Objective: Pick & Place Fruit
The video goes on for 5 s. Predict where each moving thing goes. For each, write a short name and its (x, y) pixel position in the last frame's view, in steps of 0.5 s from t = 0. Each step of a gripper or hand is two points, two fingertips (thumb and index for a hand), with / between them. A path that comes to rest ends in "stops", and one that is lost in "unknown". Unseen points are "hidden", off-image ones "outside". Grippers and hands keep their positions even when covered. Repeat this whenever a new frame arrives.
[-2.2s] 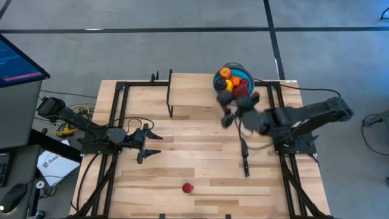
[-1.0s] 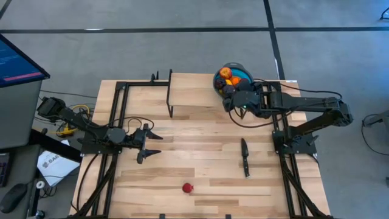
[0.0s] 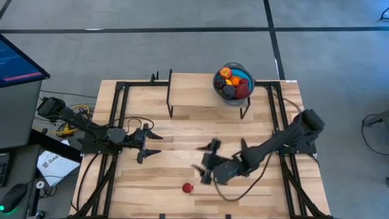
red apple: (187, 188) (187, 188) (187, 188) (188, 190) (188, 190) hidden hidden hidden hidden (190, 206) (190, 206)
robot's left gripper: (163, 139)/(162, 151) (163, 138)/(162, 150) (163, 138)/(162, 150) (163, 138)/(162, 150) (163, 138)/(162, 150) (163, 138)/(162, 150) (163, 138)/(162, 150) (163, 138)/(162, 150) (163, 138)/(162, 150) (163, 152)/(157, 165) (170, 157)/(165, 170)
robot's right gripper: (192, 164)/(197, 149) (184, 191)/(182, 176) (180, 188)/(178, 174) (184, 183)/(183, 170) (189, 183)/(189, 171) (190, 201)/(187, 189) (192, 196)/(190, 184) (197, 195)/(197, 184) (195, 189)/(195, 183) (184, 171)/(184, 165) (188, 201)/(186, 194)

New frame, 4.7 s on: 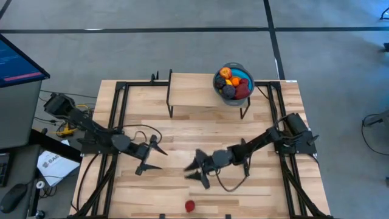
red apple: (190, 206) (190, 206) (190, 206) hidden hidden hidden hidden (206, 172) hidden hidden hidden
robot's right gripper: (184, 178)/(184, 172) (192, 205)/(189, 195) (194, 211)/(183, 200) (194, 211)/(183, 205) (193, 213)/(182, 206) (193, 210)/(186, 206) (197, 195)/(194, 188) (198, 178)/(196, 170) (198, 178)/(196, 168) (207, 178)/(205, 167) (205, 178)/(205, 168)

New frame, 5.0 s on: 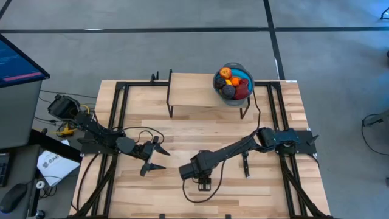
red apple: hidden hidden hidden hidden (242, 76) (237, 80) stops
black knife: (245, 157) (245, 157) (245, 157) (245, 157) (245, 157) (245, 157) (245, 157) (245, 157) (245, 157) (241, 156) (222, 150)
robot's right gripper: (205, 178)/(205, 168) (203, 173)/(204, 165) (213, 115)/(218, 107) (240, 76)/(248, 72) (236, 75)/(244, 73) (230, 79)/(239, 76) (224, 80)/(236, 74) (220, 153)/(227, 143) (243, 176)/(253, 170) (244, 170)/(254, 166) (245, 167)/(248, 166)

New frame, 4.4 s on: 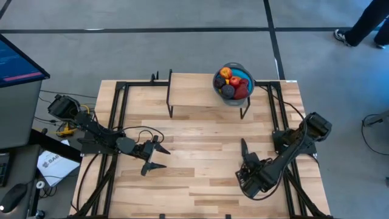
black knife: (245, 157) (226, 151) (207, 145) (191, 132) (186, 92) (176, 86) (176, 89) (179, 91) (183, 94) stops
robot's left gripper: (171, 154)/(167, 167) (171, 155)/(167, 167) (170, 155)/(167, 167) (168, 158)/(163, 170) stops
robot's right gripper: (245, 170)/(256, 166) (244, 168)/(249, 166) (228, 169)/(231, 167) (190, 150)/(192, 147) (186, 106)/(189, 105) (175, 101)/(178, 100) (181, 101)/(184, 100) (182, 102)/(186, 101) (181, 98)/(188, 97) (174, 128)/(178, 122) (177, 165)/(177, 158)

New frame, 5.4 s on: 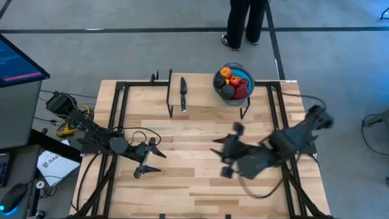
robot's left gripper: (167, 158)/(162, 171) (167, 156)/(163, 169) (170, 144)/(168, 156) (162, 115)/(164, 126) (149, 112)/(149, 124) (154, 119)/(154, 131) (153, 124)/(152, 136) (153, 123)/(153, 136) (154, 124)/(154, 136) stops
robot's right gripper: (210, 148)/(212, 141) (238, 141)/(237, 134) (247, 134)/(245, 129) (246, 141)/(244, 136) (244, 143)/(242, 138) (244, 144)/(242, 139) (244, 144)/(242, 139) (244, 144)/(242, 139) (244, 144)/(242, 139) (242, 139)/(241, 134) (244, 132)/(244, 132)

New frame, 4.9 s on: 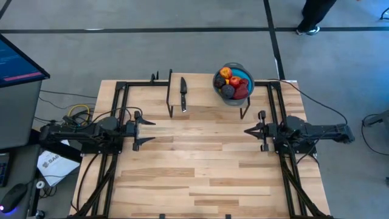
human hand: outside outside outside outside outside outside outside outside (13, 212)/(3, 204) (15, 205)/(7, 194) (16, 202)/(9, 190)
robot's left gripper: (156, 125)/(156, 137) (156, 125)/(156, 137) (156, 125)/(156, 137) (155, 125)/(155, 137) (153, 128)/(153, 130) (153, 129)/(153, 129) stops

